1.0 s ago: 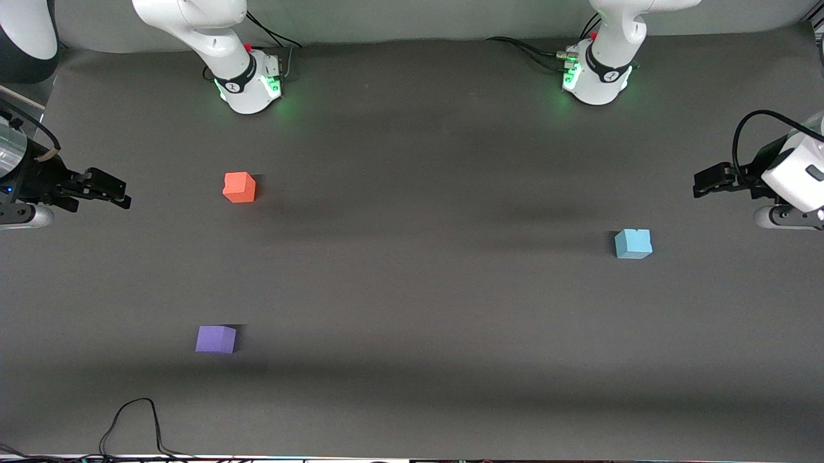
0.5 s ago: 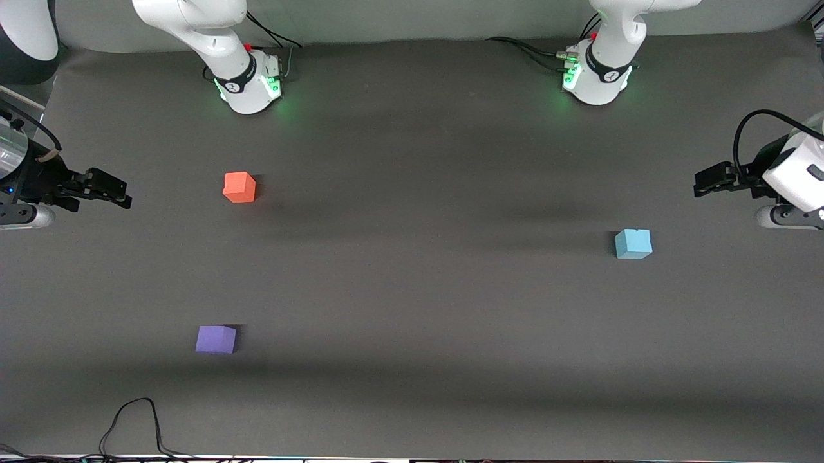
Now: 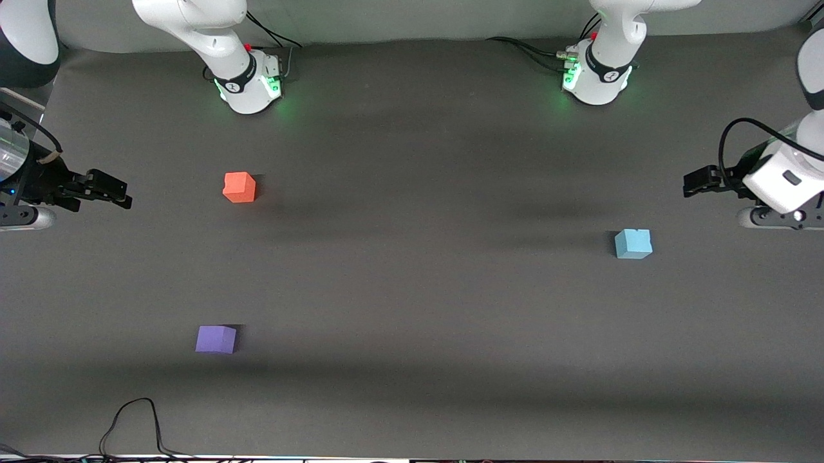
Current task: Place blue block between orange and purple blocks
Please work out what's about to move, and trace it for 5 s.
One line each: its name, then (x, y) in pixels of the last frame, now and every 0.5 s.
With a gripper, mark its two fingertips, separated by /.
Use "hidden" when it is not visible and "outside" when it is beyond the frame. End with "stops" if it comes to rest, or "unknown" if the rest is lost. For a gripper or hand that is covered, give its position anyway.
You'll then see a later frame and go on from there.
light blue block: (633, 243) (633, 243) (633, 243) (633, 243) (633, 243) (633, 243) (591, 234) (528, 221) hidden hidden hidden
robot's left gripper: (688, 192)/(737, 193) (669, 199)/(715, 204) (652, 227)/(693, 231) (630, 236)/(667, 240) (620, 241)/(655, 245) (624, 245)/(646, 247) (638, 238)/(661, 239) (528, 221)/(553, 220) (425, 211)/(448, 210) (407, 224)/(427, 223) (401, 229)/(434, 226)
robot's right gripper: (81, 207)/(129, 204) (83, 207)/(130, 205) (91, 207)/(136, 203) (95, 204)/(139, 200) (95, 203)/(140, 200) (98, 205)/(142, 201) (101, 205)/(145, 202) (115, 204)/(159, 203) (160, 202)/(204, 199) (173, 205)/(217, 201) (183, 203)/(228, 198)

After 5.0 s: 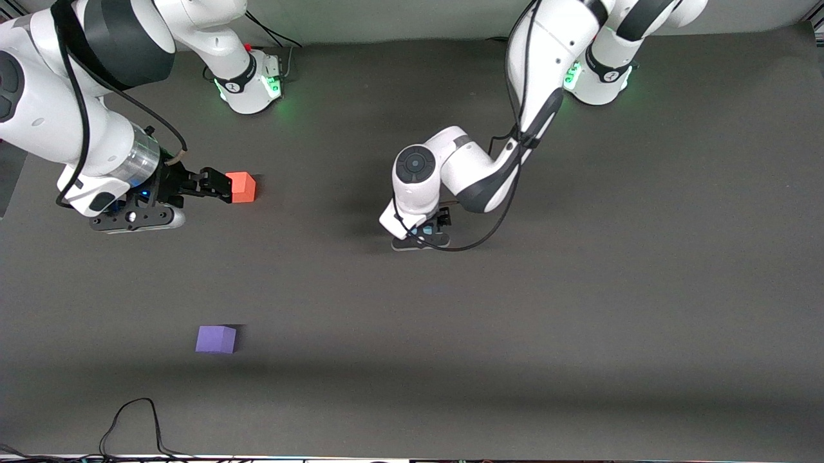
light blue block: hidden hidden (418, 224) (418, 224) (416, 224) (382, 234) (342, 243) (250, 257) (232, 257) stops
robot's left gripper: (402, 230)/(436, 227) (487, 241)/(529, 236) (654, 230)/(703, 229) (703, 212)/(755, 211) (708, 212)/(761, 211) (713, 208)/(767, 206) (705, 207)/(759, 206) (706, 204)/(761, 203) stops
robot's right gripper: (184, 203)/(228, 198) (242, 195)/(287, 192) (355, 200)/(395, 200) (394, 224)/(428, 225) (405, 223)/(436, 222) (404, 227)/(425, 227) (326, 244)/(349, 245) (229, 259)/(250, 258) (217, 254)/(235, 254) (214, 257)/(241, 256) (187, 245)/(221, 241)

